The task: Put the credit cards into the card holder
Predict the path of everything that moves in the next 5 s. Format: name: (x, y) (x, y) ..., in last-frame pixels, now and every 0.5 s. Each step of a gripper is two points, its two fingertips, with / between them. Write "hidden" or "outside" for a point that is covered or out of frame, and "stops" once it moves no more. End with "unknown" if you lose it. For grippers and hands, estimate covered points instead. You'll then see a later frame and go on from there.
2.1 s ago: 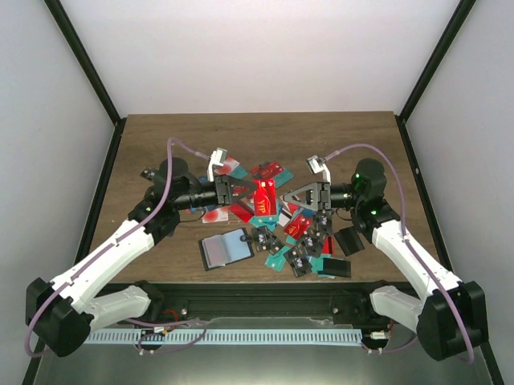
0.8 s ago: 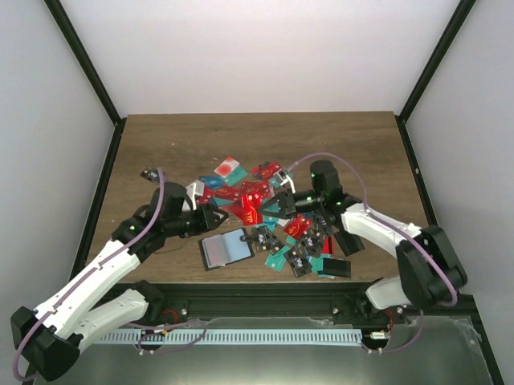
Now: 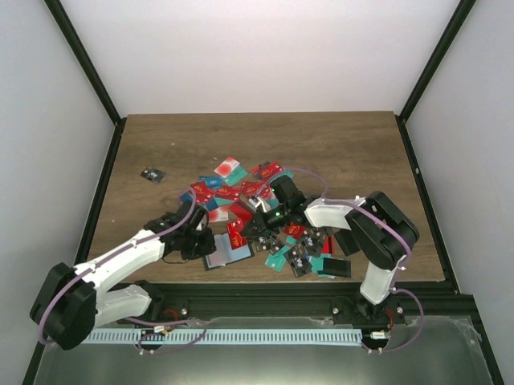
red VIP card: (236, 234) (232, 239) (230, 242) (230, 243) (230, 246) (228, 247) (224, 249) (220, 250) (216, 253) stops
robot's left gripper: (212, 249)/(216, 248) (209, 256)/(212, 255) (208, 255)/(210, 254) (208, 255)/(210, 255) (208, 256)/(209, 256) (208, 257)/(209, 257) (203, 258)/(210, 255) (198, 261)/(199, 261) stops
robot's right gripper: (241, 235)/(241, 235) (239, 240)/(239, 241) (236, 242)/(236, 242) (235, 244)/(235, 244) (234, 244)/(235, 244) (233, 247)/(234, 247) (228, 249)/(228, 249) (226, 251)/(226, 251) (221, 253)/(222, 253) (219, 253)/(222, 254) (220, 252)/(227, 253)

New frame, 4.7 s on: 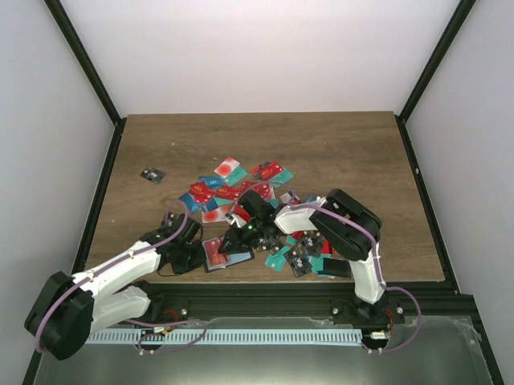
robot's left gripper: (202, 262)/(202, 262) (201, 262)/(202, 262) (202, 262)/(202, 262) (206, 237)/(208, 236) (238, 214)/(241, 214) (275, 201)/(279, 201) (292, 201)/(295, 201) (294, 205)/(297, 205) (290, 214)/(293, 213) stops
robot's right gripper: (219, 252)/(224, 253) (220, 252)/(227, 253) (210, 253)/(218, 254) (217, 229)/(225, 229) (275, 220)/(287, 226) (294, 232)/(303, 244) (294, 229)/(300, 242) (292, 230)/(297, 242) (293, 228)/(299, 239) (295, 232)/(302, 241) (290, 226)/(297, 235)

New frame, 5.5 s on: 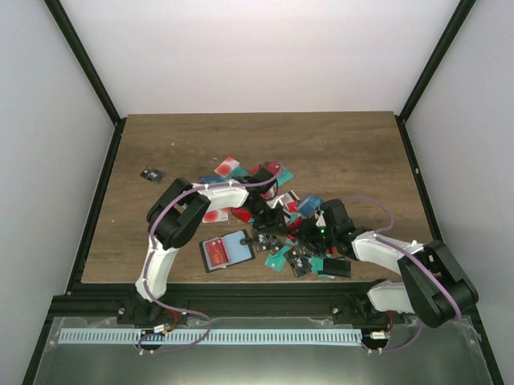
black VIP card: hidden hidden (323, 222) (324, 220) (325, 219) (326, 220) (326, 220) (325, 219) (324, 219) (318, 217) (299, 214)
robot's left gripper: (284, 234)/(287, 233) (284, 228)/(288, 228) (288, 214)/(293, 214) (304, 236)/(308, 236) (306, 239)/(310, 240) (307, 238)/(311, 239) (308, 237)/(312, 237) (308, 236)/(312, 237) (310, 237)/(314, 238) (308, 236)/(313, 236) (279, 204)/(288, 202)
robot's right gripper: (289, 232)/(299, 240) (295, 241)/(306, 248) (313, 221)/(332, 233) (319, 241)/(340, 255) (309, 241)/(323, 252) (309, 244)/(325, 256) (312, 237)/(326, 249) (316, 239)/(324, 246) (323, 245)/(325, 246) (320, 237)/(320, 237) (308, 222)/(308, 222)

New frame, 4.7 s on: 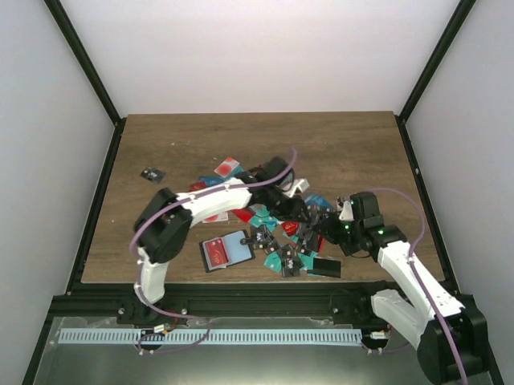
black VIP card: (316, 217) (294, 213) (285, 209) (282, 205) (277, 206) (274, 208) (271, 207) (268, 204) (264, 201) (262, 204) (236, 231)
robot's left gripper: (303, 220)/(309, 220) (265, 202)/(275, 199) (271, 194)/(277, 191) (276, 189)/(276, 189) (272, 190)/(272, 190) (270, 192)/(270, 192) (264, 194)/(267, 193) (250, 202)/(253, 200) (256, 198)/(256, 197) (257, 198)/(257, 198) (226, 225)/(226, 225)
robot's right gripper: (314, 228)/(314, 228) (303, 220)/(303, 220) (295, 218)/(295, 218) (293, 216)/(295, 218) (292, 215)/(306, 222) (283, 216)/(286, 218) (273, 214)/(273, 214) (270, 206)/(270, 206) (267, 207)/(267, 207) (265, 206)/(265, 207) (253, 213)/(258, 216)

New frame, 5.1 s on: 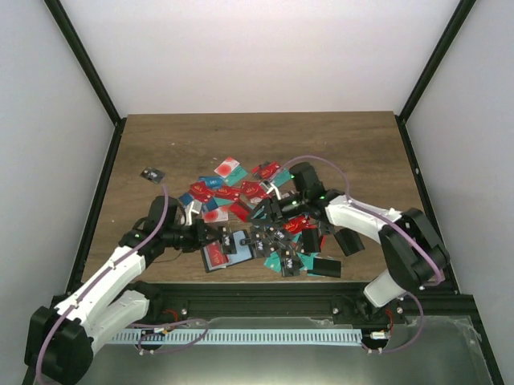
black VIP card: (227, 240) (224, 253) (223, 259) (225, 257) (225, 256) (224, 253) (223, 250) (223, 250) (224, 250) (222, 248) (220, 246)
robot's left gripper: (221, 235)/(222, 235) (217, 252)/(218, 252) (218, 254)/(218, 254) (220, 252)/(220, 251) (219, 251)/(220, 251) (218, 247)/(218, 247) (218, 245)/(218, 245) (217, 246)/(217, 246) (219, 245)/(219, 245) (218, 244)/(218, 243) (215, 241)/(215, 241)
robot's right gripper: (246, 220)/(252, 223) (238, 239)/(247, 241) (242, 241)/(251, 243) stops

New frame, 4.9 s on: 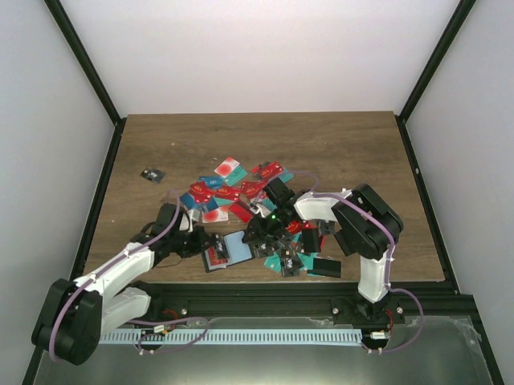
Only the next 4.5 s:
black VIP card: (220, 246) (223, 247) (225, 248) (228, 248) (227, 250) (230, 249) (234, 248) (238, 247) stops
robot's left gripper: (215, 242)/(215, 241) (217, 242)/(217, 242) (219, 243)/(219, 243) (221, 243)/(221, 243) (220, 246)/(221, 246) (222, 246)/(222, 246) (227, 245)/(227, 244) (231, 244)/(232, 244) (235, 243)/(236, 242) (229, 248)/(236, 245)

